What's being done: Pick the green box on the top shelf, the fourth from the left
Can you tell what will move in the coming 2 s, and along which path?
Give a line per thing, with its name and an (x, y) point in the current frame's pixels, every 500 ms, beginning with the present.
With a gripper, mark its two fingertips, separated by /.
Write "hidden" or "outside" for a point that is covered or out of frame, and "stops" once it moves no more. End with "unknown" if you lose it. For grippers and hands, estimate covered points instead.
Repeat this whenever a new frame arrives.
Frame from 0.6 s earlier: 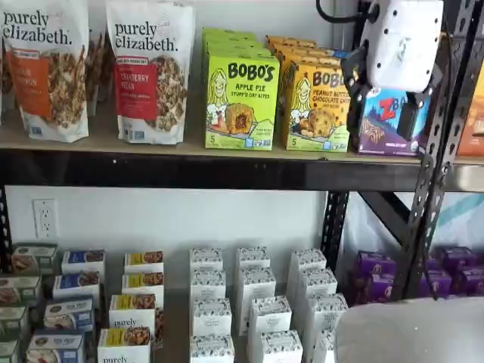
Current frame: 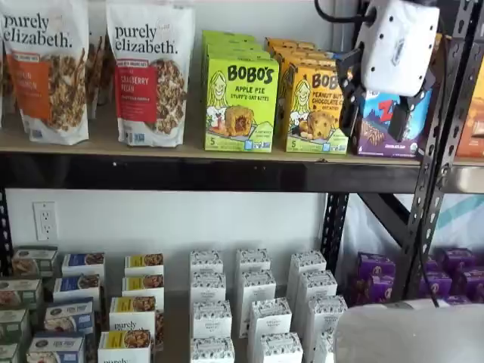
white gripper with black fingers: (346, 134)/(396, 140) (334, 133)/(382, 138) (313, 119)/(361, 125) (293, 105)/(341, 110) (278, 92)/(325, 96)

